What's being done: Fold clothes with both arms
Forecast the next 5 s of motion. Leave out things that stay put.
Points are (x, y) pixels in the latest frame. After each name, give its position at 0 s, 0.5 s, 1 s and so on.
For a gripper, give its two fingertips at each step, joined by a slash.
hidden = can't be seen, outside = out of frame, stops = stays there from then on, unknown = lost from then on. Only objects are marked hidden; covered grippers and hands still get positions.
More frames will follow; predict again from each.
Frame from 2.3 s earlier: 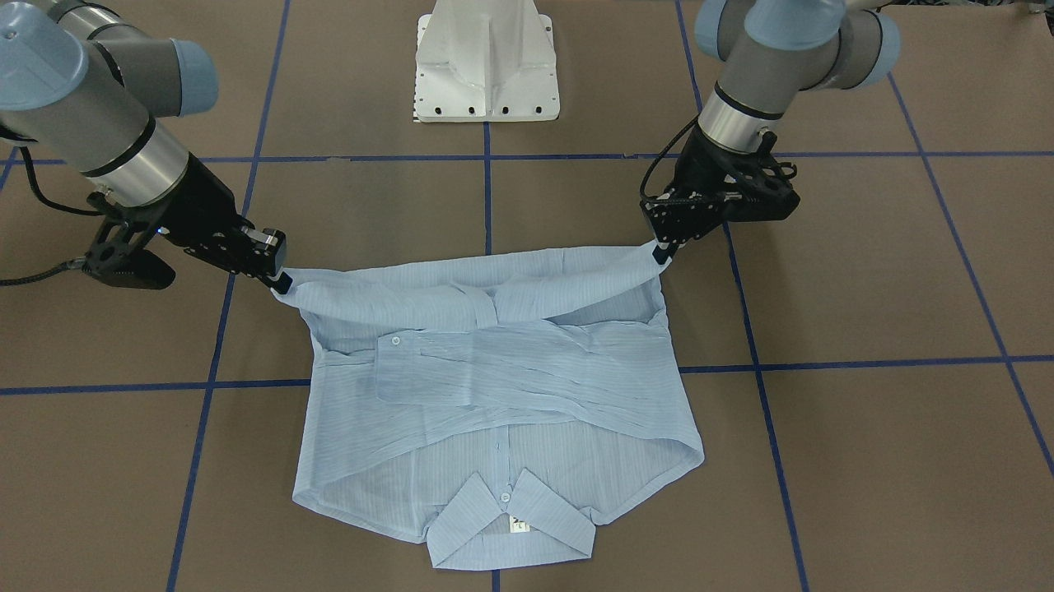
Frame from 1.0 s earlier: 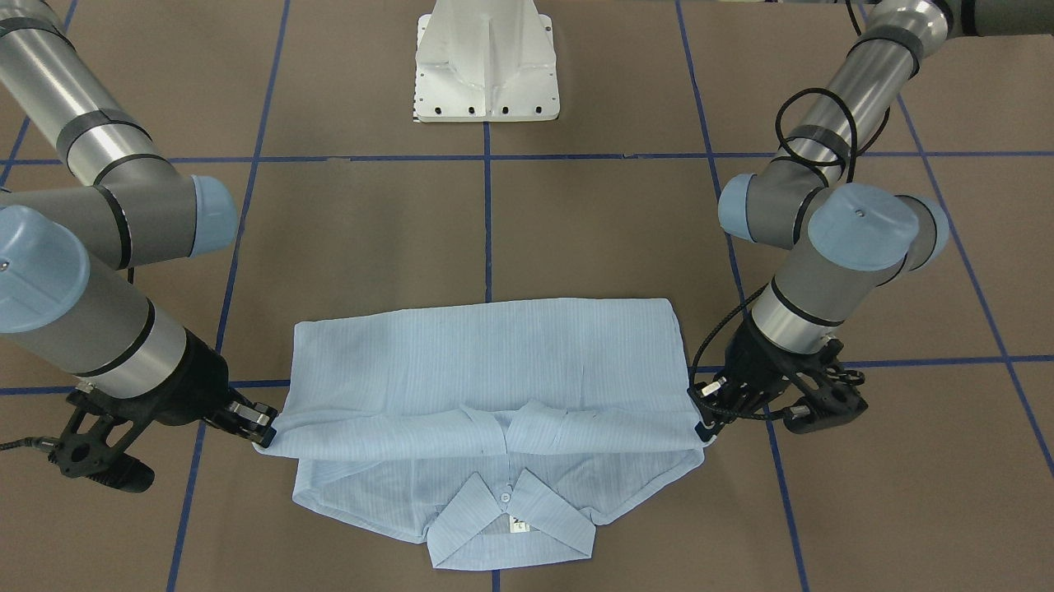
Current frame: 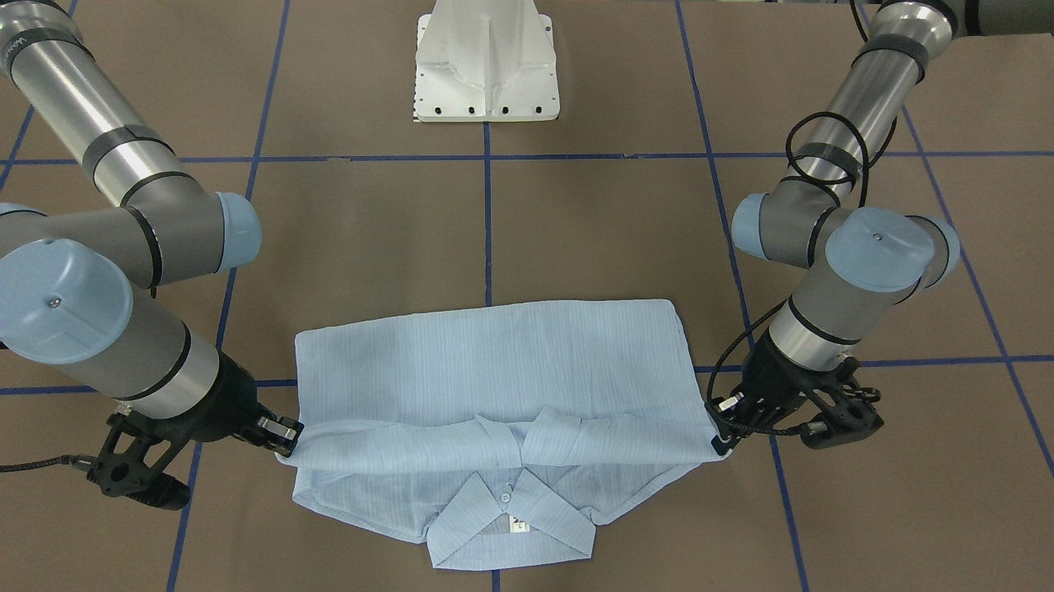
light blue collared shirt: (499, 419) (498, 419) (497, 419) (497, 419) (497, 419) (497, 419) (497, 419) (482, 406) (450, 377) (419, 325) (387, 266)
robot's left gripper: (718, 449)/(718, 449) (737, 443)/(703, 450) (748, 429)/(695, 439) (745, 424)/(693, 435) (744, 423)/(692, 434) (747, 423)/(695, 433) (748, 421)/(697, 432) (745, 420)/(699, 431) (744, 416)/(698, 427) (742, 409)/(697, 420) (736, 405)/(691, 416)
robot's right gripper: (290, 449)/(288, 448) (316, 453)/(277, 442) (337, 416)/(277, 402) (337, 354)/(281, 344) (331, 354)/(278, 345) (325, 357)/(289, 351) (317, 352)/(306, 351) (314, 331)/(314, 331) (294, 268)/(294, 268) (260, 175)/(260, 175) (281, 81)/(281, 82)

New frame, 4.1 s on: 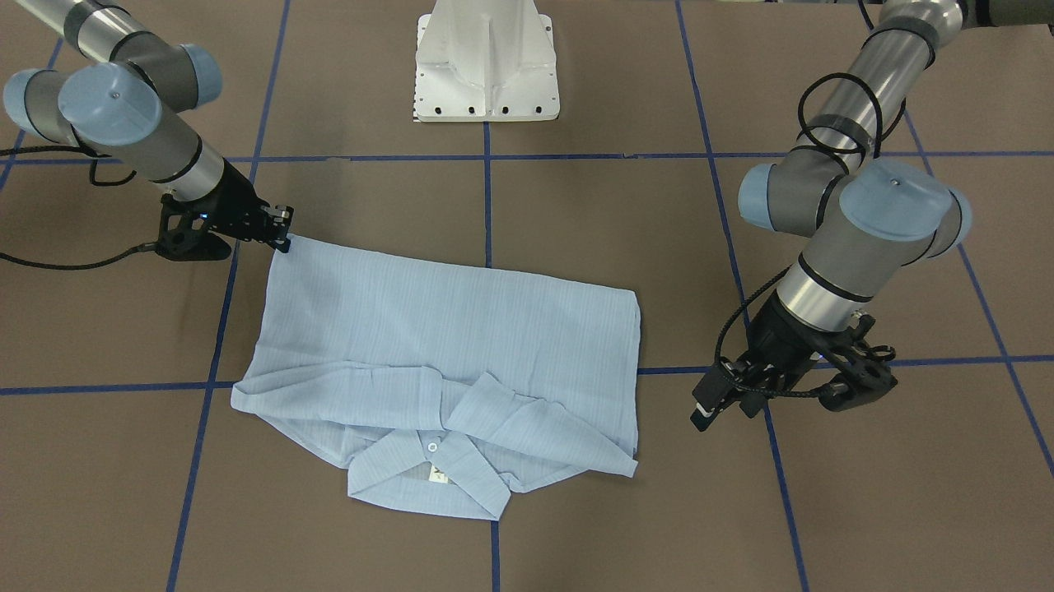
light blue collared shirt: (443, 370) (411, 311) (380, 253) (362, 221) (362, 221) (362, 222) (362, 222) (367, 225) (388, 242) (410, 259) (433, 294)
robot's left gripper: (743, 415)/(697, 425) (740, 408)/(696, 420) (735, 404)/(690, 415) (730, 390)/(683, 398) (647, 313)/(600, 316) (565, 253)/(522, 258) (543, 252)/(507, 257) (531, 256)/(512, 259) (527, 260)/(526, 261) (567, 327)/(567, 327) (582, 427)/(582, 427)
robot's right gripper: (287, 251)/(287, 251) (258, 152)/(258, 152) (291, 66)/(291, 66) (322, 40)/(319, 42) (340, 70)/(303, 92) (320, 103)/(272, 130) (318, 116)/(270, 142) (316, 118)/(268, 144) (315, 120)/(267, 145) (310, 127)/(261, 152) (302, 142)/(253, 165)

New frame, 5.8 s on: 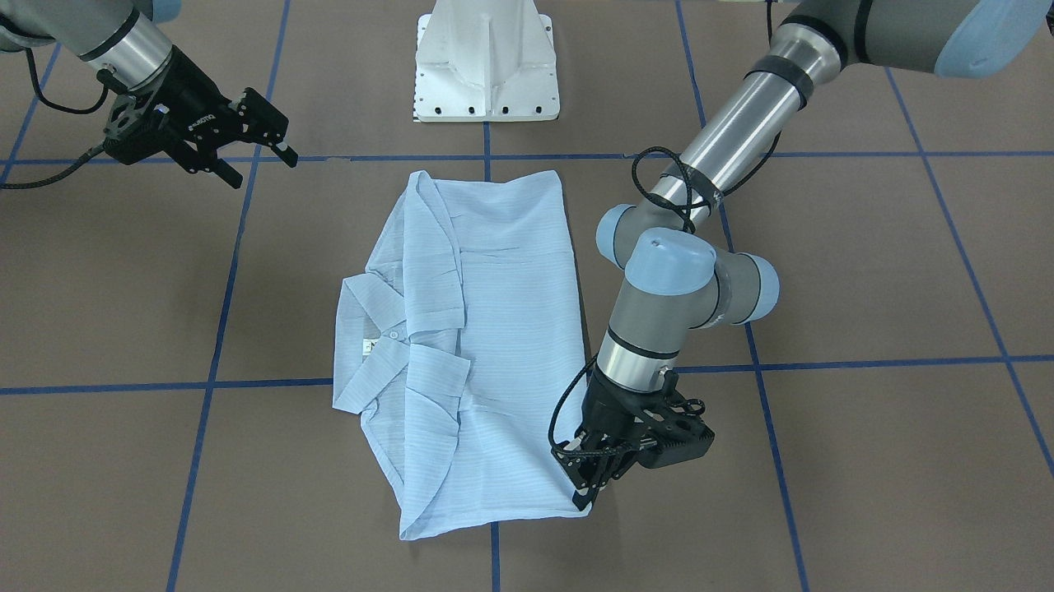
robot's left gripper: (581, 506)/(581, 506) (592, 513)/(591, 513) (603, 503)/(564, 513) (623, 473)/(566, 483) (673, 422)/(620, 425) (697, 388)/(645, 387) (697, 383)/(646, 382) (697, 383)/(646, 382) (694, 382)/(643, 381) stops
robot's right gripper: (295, 165)/(243, 185) (296, 168)/(244, 188) (300, 180)/(248, 199) (340, 185)/(286, 204) (416, 187)/(358, 199) (456, 207)/(402, 217) (457, 210)/(405, 221) (453, 212)/(403, 223) (447, 214)/(397, 226) (431, 224)/(381, 234) (403, 229)/(351, 241)

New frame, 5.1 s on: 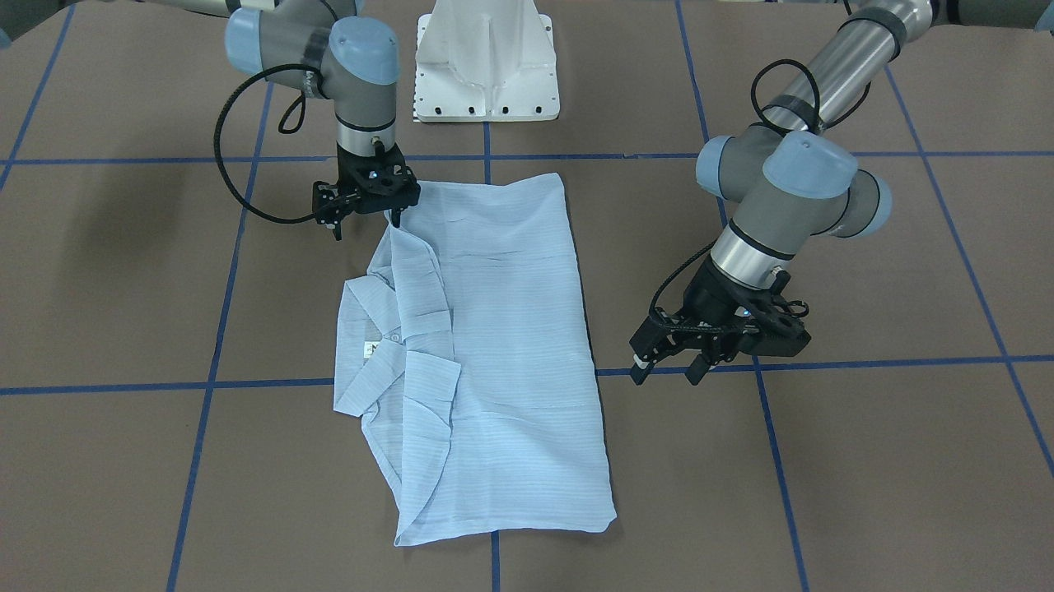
robot's left gripper: (687, 382)/(635, 381) (688, 383)/(636, 382) (689, 384)/(638, 384) (692, 386)/(641, 386) (692, 388)/(641, 389) (689, 389)/(638, 389) (684, 389)/(633, 389) (680, 389)/(628, 389) (676, 389)/(624, 388) (663, 377)/(610, 374) (629, 289)/(584, 285)
robot's right gripper: (393, 227)/(340, 238) (351, 211)/(295, 221) (375, 218)/(319, 230) (412, 252)/(357, 265) (410, 275)/(356, 289) (394, 284)/(339, 297) (331, 306)/(271, 321) (329, 309)/(264, 328) (379, 346)/(315, 369) (400, 351)/(338, 376) (392, 312)/(330, 333)

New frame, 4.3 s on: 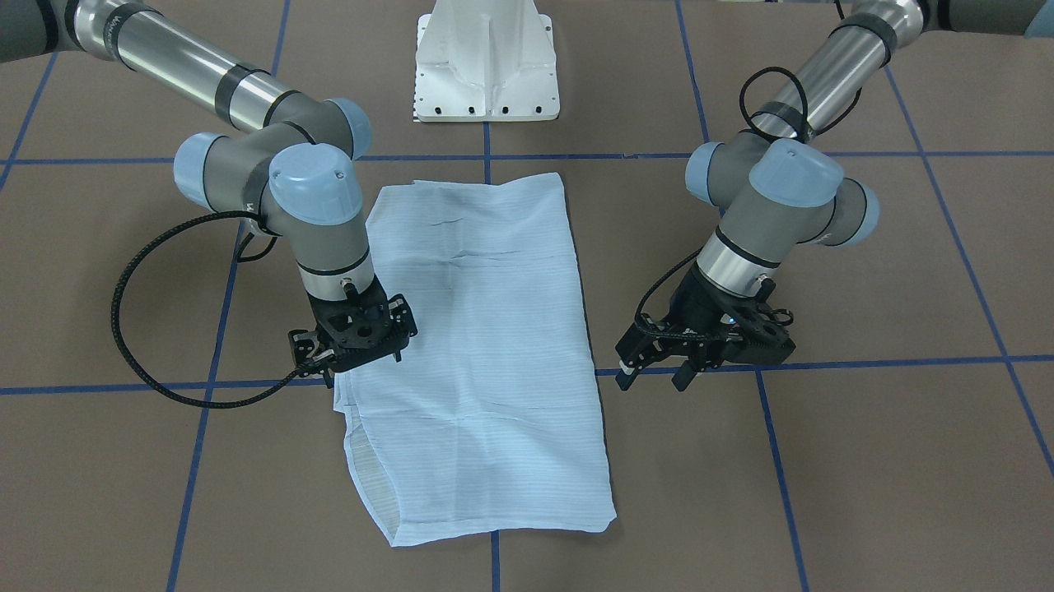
robot's left gripper: (674, 388)/(621, 386) (646, 342)/(597, 338) (606, 241)/(565, 238) (570, 197)/(535, 204) (567, 181)/(532, 192) (564, 178)/(532, 190) (558, 176)/(530, 187) (561, 180)/(534, 190) (558, 181)/(535, 190) (546, 187)/(546, 187) (543, 181)/(542, 182)
robot's right gripper: (393, 359)/(331, 383) (397, 330)/(336, 354) (396, 295)/(333, 312) (392, 276)/(330, 292) (390, 268)/(328, 284) (389, 268)/(328, 284) (389, 268)/(327, 285) (389, 269)/(327, 285) (387, 269)/(325, 285) (386, 268)/(324, 284) (389, 258)/(329, 270)

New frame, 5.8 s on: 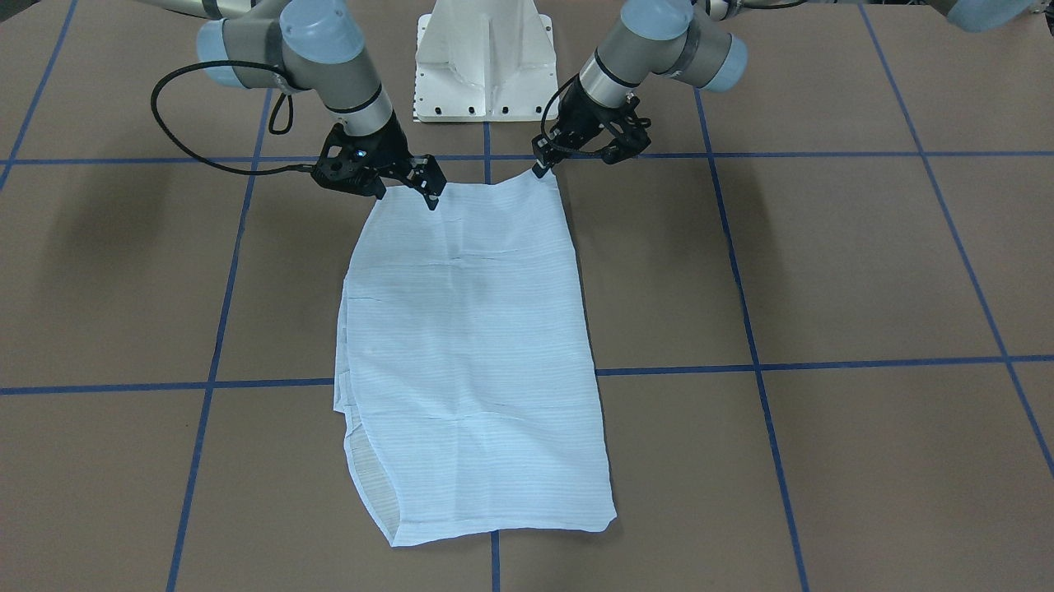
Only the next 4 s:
robot's right gripper: (432, 208)/(384, 198) (435, 195)/(391, 178) (435, 194)/(391, 176) (433, 196)/(389, 178) (433, 198)/(389, 179) (433, 197)/(391, 180) (434, 197)/(395, 181) (434, 196)/(400, 182) (432, 196)/(403, 184)

